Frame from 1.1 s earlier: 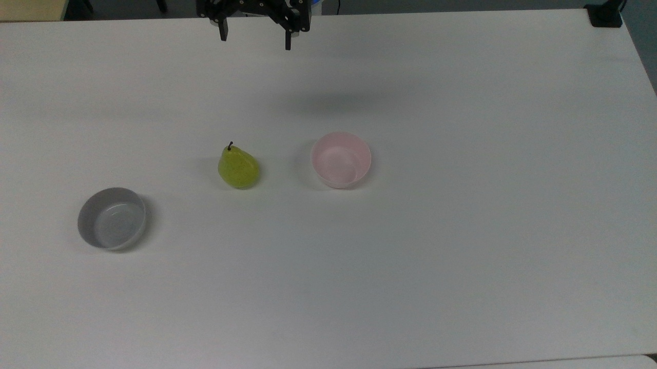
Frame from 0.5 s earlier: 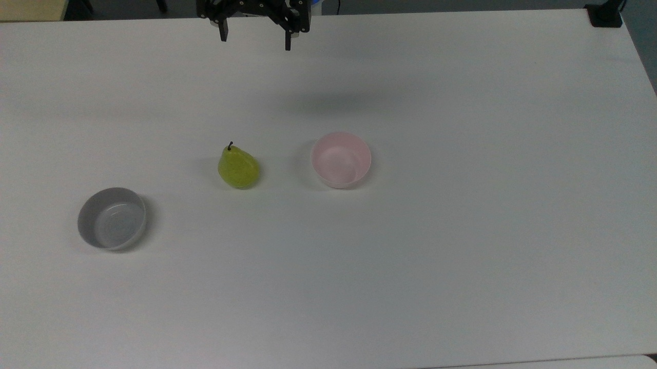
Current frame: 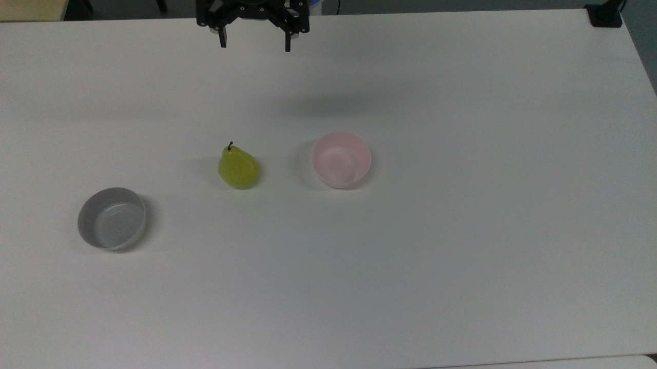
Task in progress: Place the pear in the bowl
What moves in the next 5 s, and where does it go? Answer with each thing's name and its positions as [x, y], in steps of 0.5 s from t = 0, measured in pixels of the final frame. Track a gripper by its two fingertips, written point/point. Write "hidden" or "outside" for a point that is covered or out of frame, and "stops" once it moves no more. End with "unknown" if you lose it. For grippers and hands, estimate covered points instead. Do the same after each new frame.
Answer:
green pear: [239, 168] [239, 168] [239, 168] [239, 168] [239, 168] [235, 168] [229, 164] [215, 130] [221, 108] [270, 107] [336, 107]
gripper: [227, 47]/[284, 51] [212, 69]/[267, 68] [211, 109]/[262, 106] [210, 148]/[257, 146] [212, 168]/[257, 167] [212, 174]/[254, 174] [212, 173]/[250, 173] [192, 138]/[235, 140] [188, 106]/[234, 109] [259, 115]/[304, 114] [315, 113]/[358, 109]

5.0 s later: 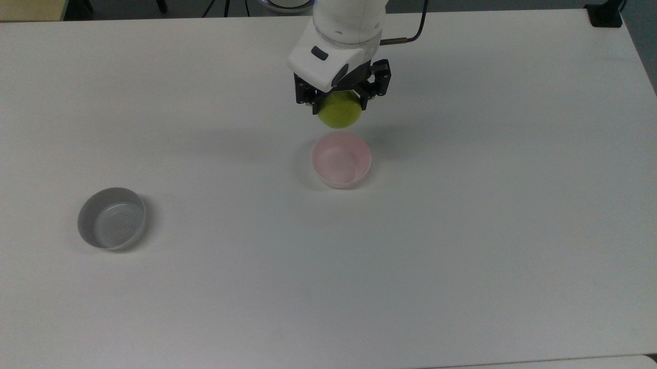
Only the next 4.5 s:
green pear: [340, 107] [344, 127] [342, 145] [342, 149] [342, 151] [338, 154] stops
gripper: [316, 113]/[359, 109] [322, 136]/[361, 133] [322, 154]/[359, 150] [323, 158]/[360, 154] [323, 159]/[360, 155] [322, 159]/[361, 155] [321, 159]/[362, 155] [311, 138]/[358, 136] [262, 79]/[315, 80] [225, 39]/[280, 45]

